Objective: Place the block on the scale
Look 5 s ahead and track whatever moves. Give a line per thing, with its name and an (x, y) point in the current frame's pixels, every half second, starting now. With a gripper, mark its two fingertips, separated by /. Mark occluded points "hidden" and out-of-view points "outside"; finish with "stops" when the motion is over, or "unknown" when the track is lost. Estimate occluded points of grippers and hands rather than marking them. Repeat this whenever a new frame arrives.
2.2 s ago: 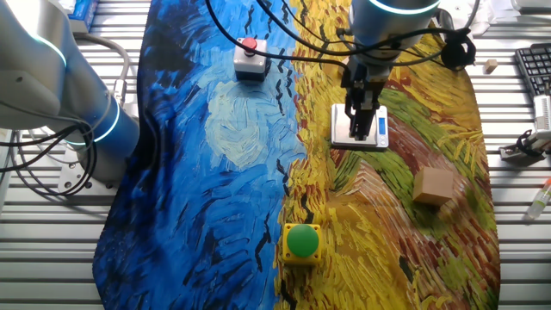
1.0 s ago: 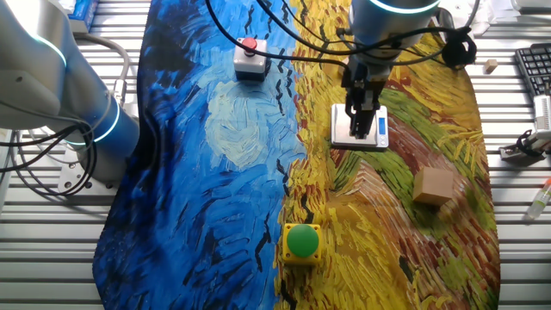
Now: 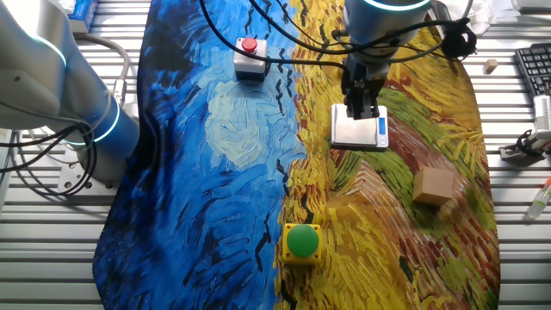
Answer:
gripper: (352, 111)/(353, 116) (352, 114)/(352, 114) (353, 113)/(353, 113) (352, 114)/(352, 114) (362, 132)/(362, 132) (376, 115)/(376, 115) (376, 99)/(376, 99) (376, 96)/(376, 96) (380, 93)/(380, 93) stops

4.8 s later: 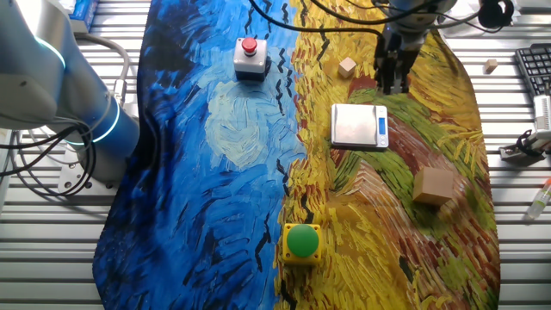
gripper: (380, 92)/(380, 92) (380, 93)/(380, 93) (380, 92)/(380, 92) (380, 92)/(380, 92) (380, 92)/(380, 92) (380, 92)/(380, 92) (378, 82)/(378, 82) (371, 64)/(371, 64) (364, 51)/(364, 51) (362, 53)/(362, 54) (357, 46)/(362, 62)

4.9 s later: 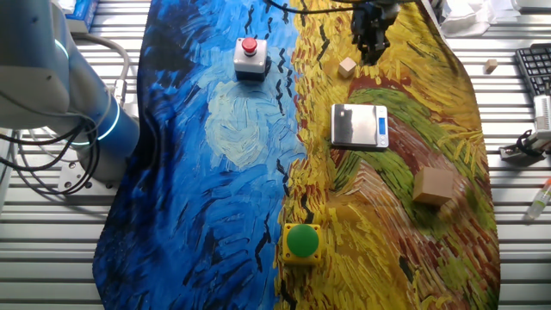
gripper: (357, 48)/(362, 61) (355, 42)/(361, 64) (351, 46)/(358, 68) (350, 53)/(354, 67) (348, 52)/(352, 66) stops

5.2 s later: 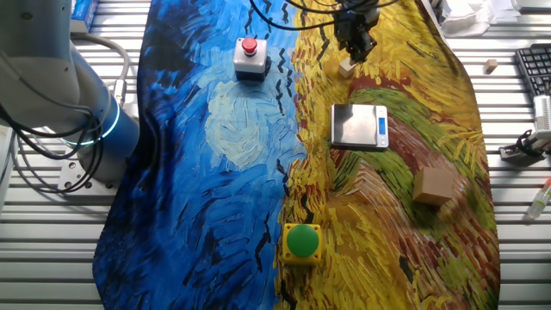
small wooden block: (347, 67) (347, 67) (347, 67) (347, 67) (347, 68) (349, 69) (351, 70) (352, 75) (352, 82) (351, 91) (350, 95)
gripper: (343, 51)/(352, 62) (343, 51)/(352, 63) (344, 55)/(353, 66) (344, 59)/(353, 71) (344, 61)/(352, 72) (347, 63)/(353, 71) (350, 66)/(356, 74) (352, 71)/(358, 79) (352, 79)/(358, 88) (351, 86)/(357, 95) (351, 89)/(357, 98)

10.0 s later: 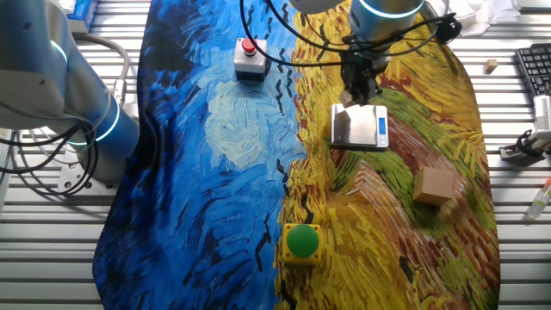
small wooden block: (348, 98) (348, 97) (348, 97) (348, 100) (350, 108) (353, 116) (355, 120) stops
gripper: (349, 92)/(354, 102) (349, 92)/(353, 102) (350, 92)/(353, 102) (350, 92)/(353, 102) (350, 102)/(353, 112) (355, 109)/(358, 119) (357, 112)/(361, 122) (358, 113)/(361, 123) (357, 112)/(362, 124) (354, 107)/(360, 122) (347, 93)/(351, 104)

